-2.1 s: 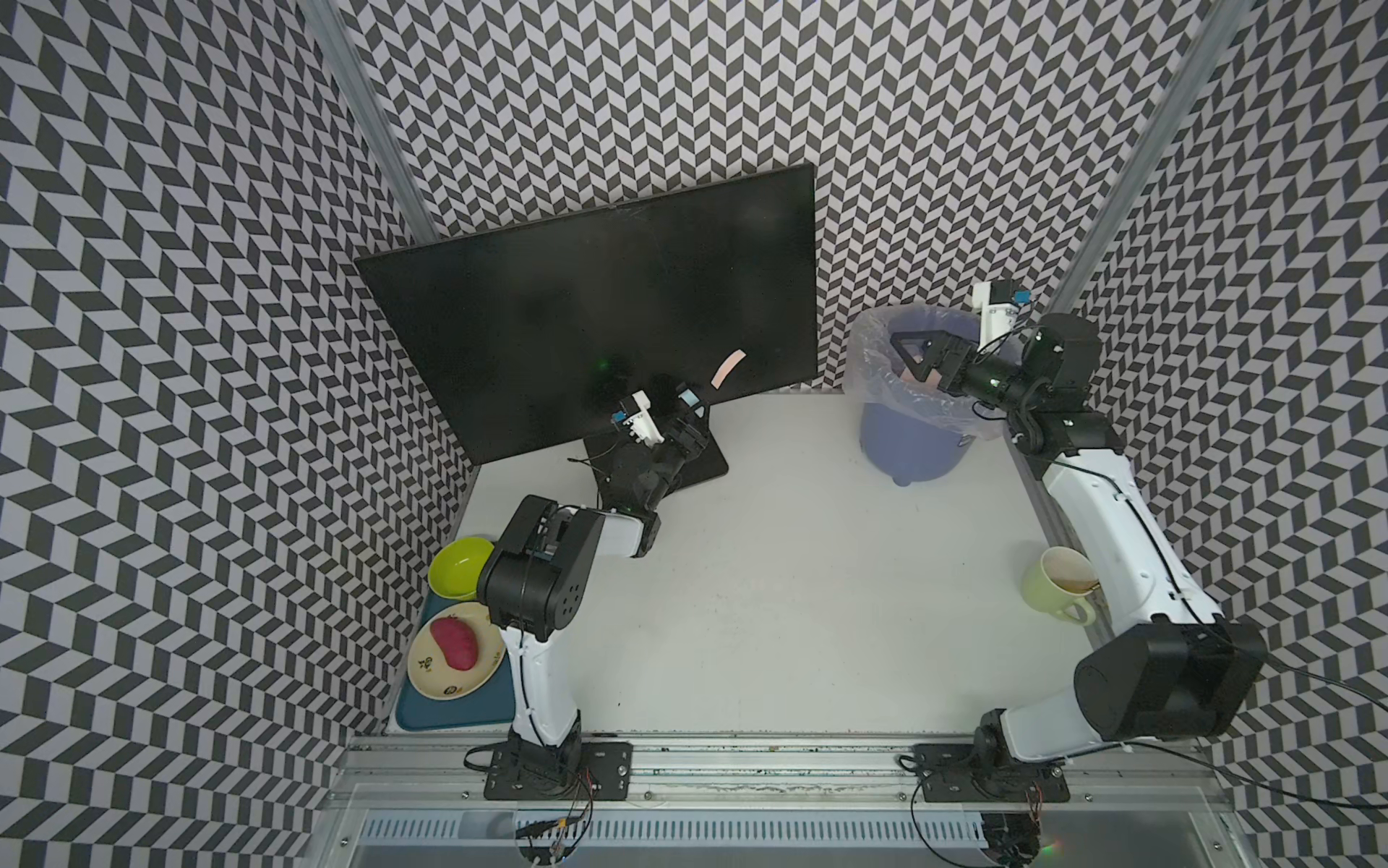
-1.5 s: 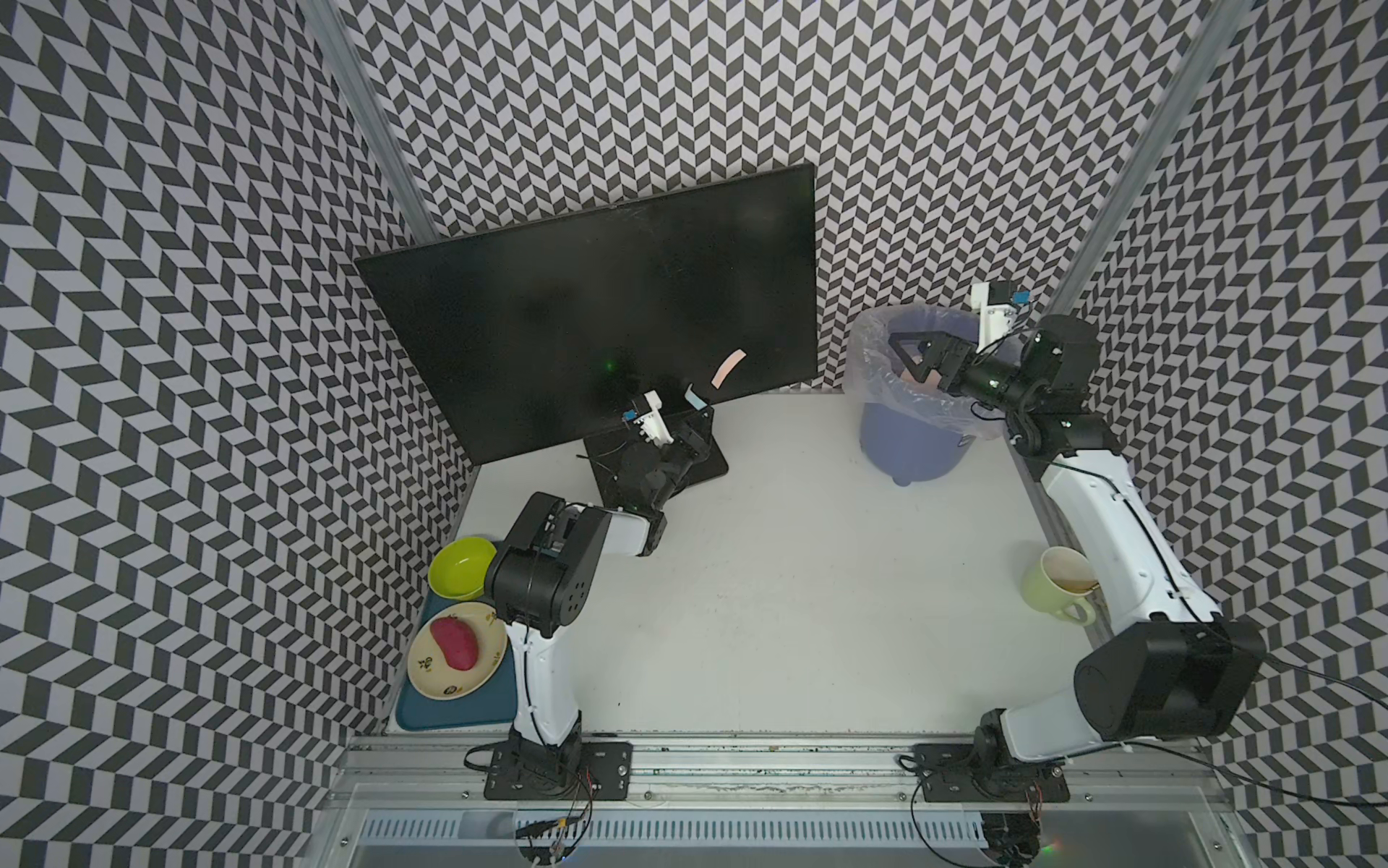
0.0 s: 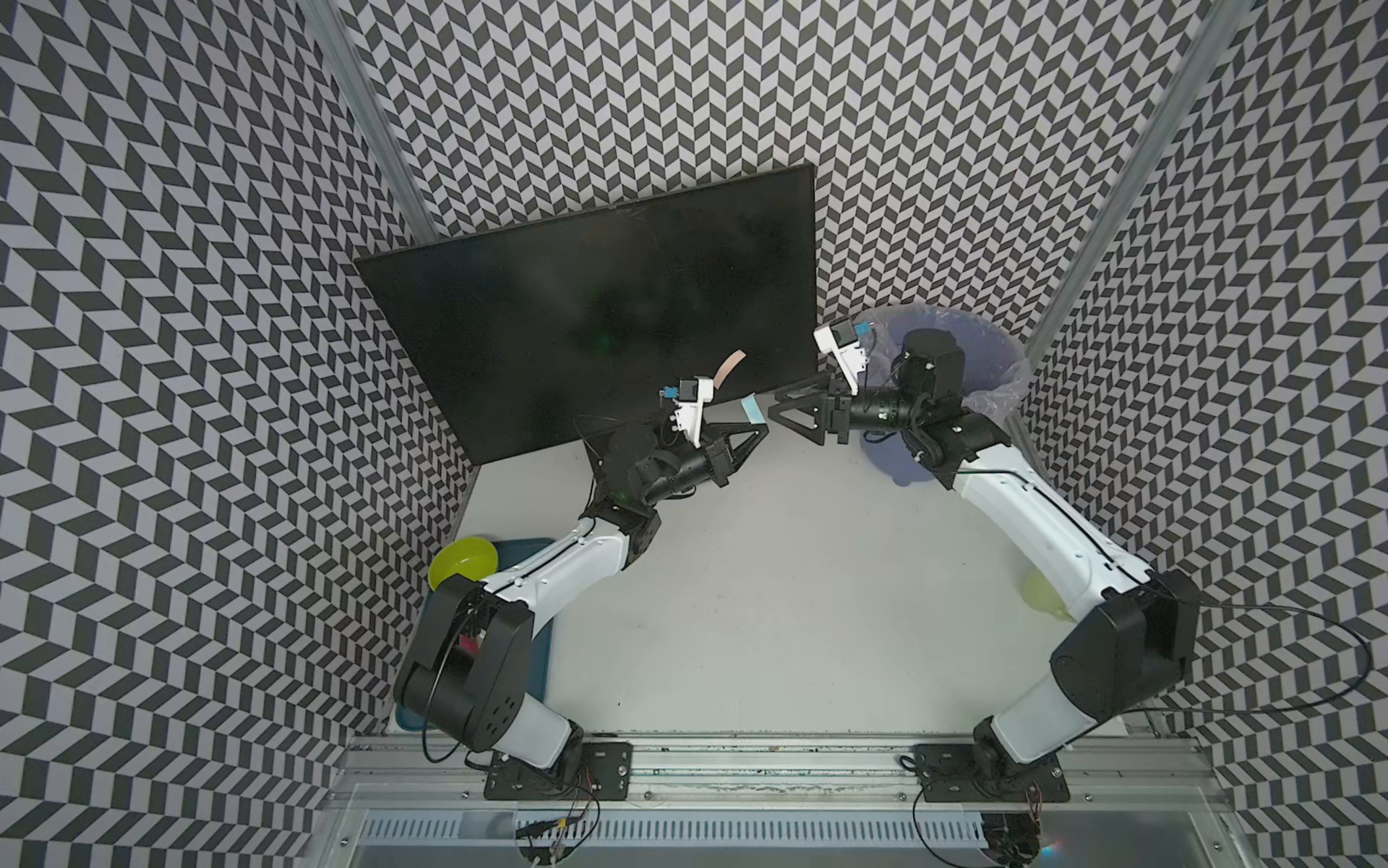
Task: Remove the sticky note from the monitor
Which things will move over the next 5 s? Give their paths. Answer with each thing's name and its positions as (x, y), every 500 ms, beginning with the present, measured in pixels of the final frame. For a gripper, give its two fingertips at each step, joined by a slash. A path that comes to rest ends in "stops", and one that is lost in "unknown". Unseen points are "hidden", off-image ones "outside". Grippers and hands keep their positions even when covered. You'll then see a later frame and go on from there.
blue sticky note: (753, 410) (757, 414) (763, 417) (922, 347) hidden hidden hidden hidden hidden hidden hidden
pink sticky note: (726, 367) (726, 367) (726, 367) (726, 367) (726, 367) (726, 367) (726, 367) (726, 367) (729, 365) (738, 362) (776, 369)
robot's left gripper: (766, 427)/(766, 427) (771, 435)/(772, 435) (762, 430)/(777, 444) (696, 411)/(733, 424) (672, 408)/(712, 411) (674, 411)/(707, 404) (704, 386)/(733, 382) (717, 379)/(733, 377) (726, 380)/(727, 380) (732, 376)/(732, 376) (773, 385)/(773, 385)
robot's right gripper: (770, 411)/(777, 395) (761, 420)/(763, 413) (766, 410)/(766, 409) (921, 343)/(923, 343) (932, 338)/(970, 337) (890, 342)/(936, 337) (865, 348)/(905, 343) (862, 353)/(901, 348) (858, 362)/(896, 357) (841, 384)/(866, 384) (794, 381)/(796, 382)

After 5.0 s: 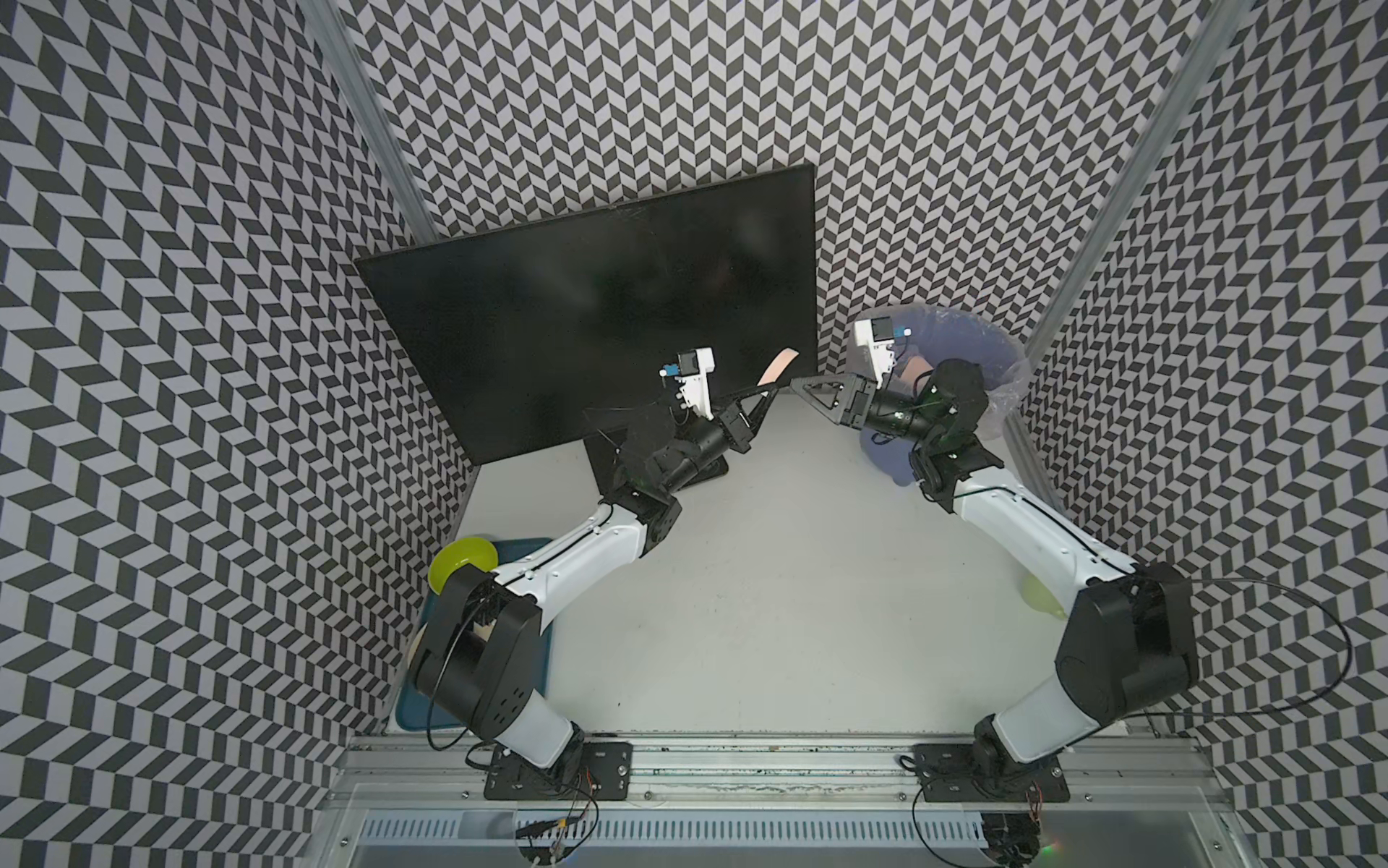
pink sticky note: (776, 369) (785, 375) (783, 373) (865, 346) (952, 315) hidden hidden hidden hidden hidden hidden
robot's left gripper: (773, 385)/(773, 385) (782, 394)/(783, 394) (783, 395)/(787, 396) (743, 392)/(774, 403) (714, 407)/(759, 418) (710, 404)/(756, 416) (663, 417)/(715, 424) (594, 519)/(647, 516) (553, 510)/(606, 504) (553, 493)/(606, 489) (554, 495)/(607, 493)
robot's right gripper: (794, 381)/(796, 382) (788, 378)/(787, 379) (782, 382)/(782, 382) (876, 346)/(877, 346) (949, 322)/(956, 321) (914, 342)/(956, 338) (906, 392)/(952, 387) (902, 509)/(952, 505) (902, 499)/(952, 498) (912, 486)/(965, 485) (907, 494)/(960, 491)

